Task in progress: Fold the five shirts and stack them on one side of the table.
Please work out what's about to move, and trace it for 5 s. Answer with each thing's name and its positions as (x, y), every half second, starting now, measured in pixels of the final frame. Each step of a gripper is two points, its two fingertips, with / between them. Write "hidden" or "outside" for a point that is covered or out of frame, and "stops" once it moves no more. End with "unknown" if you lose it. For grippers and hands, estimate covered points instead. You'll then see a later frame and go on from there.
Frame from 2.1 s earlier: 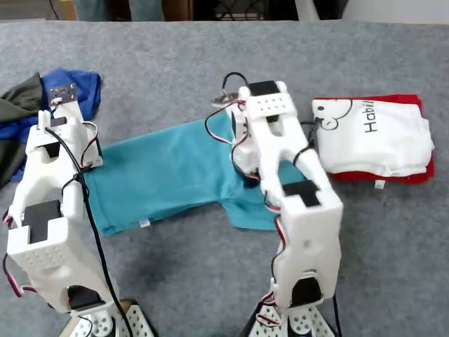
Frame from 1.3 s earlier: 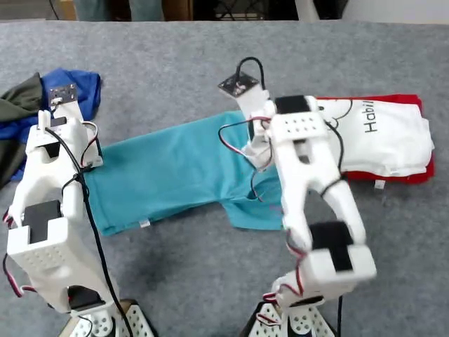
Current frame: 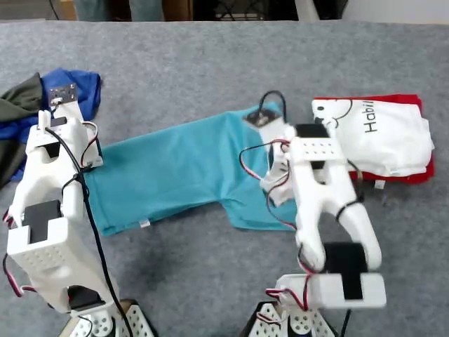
left gripper: (98, 157)/(93, 159) (98, 157)/(93, 159) (91, 155)/(86, 157) (109, 157)/(104, 159) (108, 158)/(103, 160) (107, 158)/(102, 160) stops
right gripper: (292, 201)/(298, 198) (302, 199)/(308, 197) (297, 143)/(303, 141) (275, 125)/(281, 123) (276, 114)/(282, 112) (278, 116)/(284, 114) (289, 103)/(296, 101) (297, 127)/(305, 122) (281, 197)/(291, 186) (267, 229)/(277, 217) (257, 216)/(262, 211)

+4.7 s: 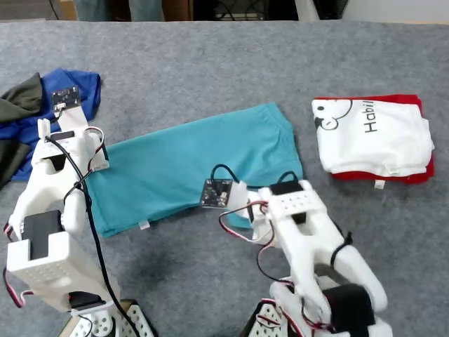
teal shirt: (201, 170) (196, 167) (189, 164) (185, 164) stops
right gripper: (263, 229)/(272, 218) (259, 202)/(264, 198) (254, 171)/(260, 167) (252, 164)/(259, 162) (275, 187)/(283, 187) (297, 210)/(308, 212) (313, 237)/(325, 236) (316, 264)/(329, 255) (315, 261)/(328, 253) (308, 255)/(322, 249) (292, 234)/(306, 230)

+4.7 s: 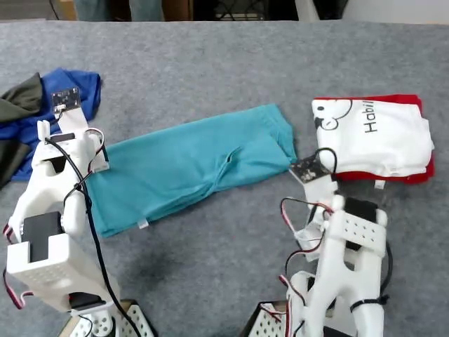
teal shirt: (184, 164) (184, 164) (184, 164) (184, 164) (183, 165) (182, 166) (181, 166) (181, 166) (181, 166) (182, 165) (193, 162)
left gripper: (104, 159)/(99, 161) (104, 159)/(99, 161) (104, 159)/(99, 161) (104, 159)/(99, 161) (96, 155)/(90, 158) (88, 151)/(81, 155) (87, 160)/(78, 166) (99, 189)/(84, 200) (106, 205)/(90, 217) (107, 205)/(98, 211) (132, 188)/(126, 191)
right gripper: (305, 252)/(319, 248) (284, 222)/(297, 217) (263, 192)/(275, 187) (241, 162)/(253, 157) (236, 159)/(247, 153) (231, 156)/(242, 150) (240, 152)/(252, 146) (271, 147)/(282, 140) (298, 143)/(309, 135) (320, 139)/(330, 131) (346, 136)/(357, 127)

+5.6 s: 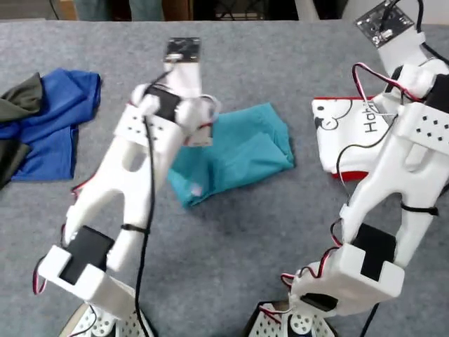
teal shirt: (222, 153) (234, 150) (238, 150) (241, 150) (242, 149) (248, 149) (248, 149) (248, 149) stops
left gripper: (205, 138)/(199, 140) (249, 137)/(242, 139) (269, 129)/(261, 129) (229, 102)/(212, 103) (156, 123)/(147, 127) (152, 117)/(146, 121) (152, 117)/(146, 121) (174, 118)/(166, 121) (196, 119)/(185, 122) (210, 119)/(198, 122) (194, 116)/(183, 119)
right gripper: (387, 130)/(398, 122) (388, 130)/(399, 123) (387, 132)/(398, 124) (353, 136)/(364, 130) (271, 151)/(282, 147) (278, 161)/(287, 158) (260, 137)/(269, 131) (278, 132)/(287, 127) (295, 128)/(305, 123) (307, 128)/(318, 124) (299, 145)/(313, 141)

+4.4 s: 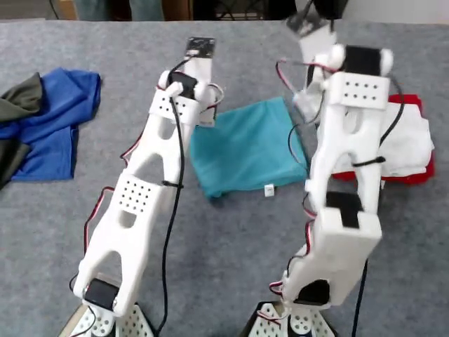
teal shirt: (246, 148) (245, 148) (244, 148) (243, 147) (243, 147) (250, 140) (256, 132) (305, 126) (365, 119) (371, 122) (376, 125)
white printed shirt: (373, 138) (373, 138) (373, 138) (373, 138) (373, 138) (373, 138) (373, 138) (376, 140) (380, 143) stops
left gripper: (213, 120)/(201, 122) (197, 117)/(186, 119) (181, 114)/(170, 116) (164, 110)/(154, 113) (161, 112)/(153, 116) stops
right gripper: (309, 124)/(319, 120) (300, 141)/(314, 138) (292, 158)/(308, 155) (283, 176)/(303, 173) (266, 173)/(282, 170) (275, 154)/(287, 151) (284, 134)/(292, 132) (339, 127)/(346, 127) (407, 124)/(413, 126) (408, 126)/(415, 127) (410, 127)/(416, 128)

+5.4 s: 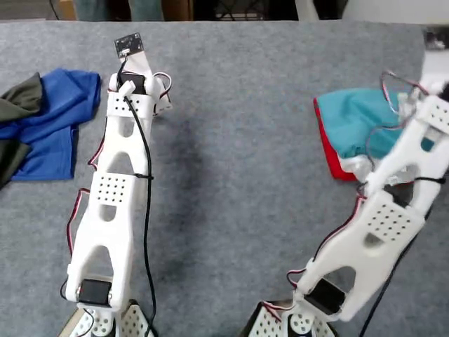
teal shirt: (381, 127) (392, 132) (389, 134) stops
left gripper: (161, 112)/(153, 116) (161, 112)/(153, 116) (157, 114)/(150, 118) (85, 106)/(75, 110) outside outside outside outside (7, 190)/(1, 194) (12, 176)/(7, 180) (17, 167)/(11, 171)
right gripper: (411, 128)/(417, 129) (414, 130)/(423, 132) (392, 138)/(404, 141) (399, 130)/(411, 134) (417, 124)/(428, 127) (426, 112)/(438, 115) (410, 112)/(423, 115) (388, 116)/(402, 119) (366, 120)/(380, 122) (350, 118)/(366, 119) (341, 116)/(358, 117)

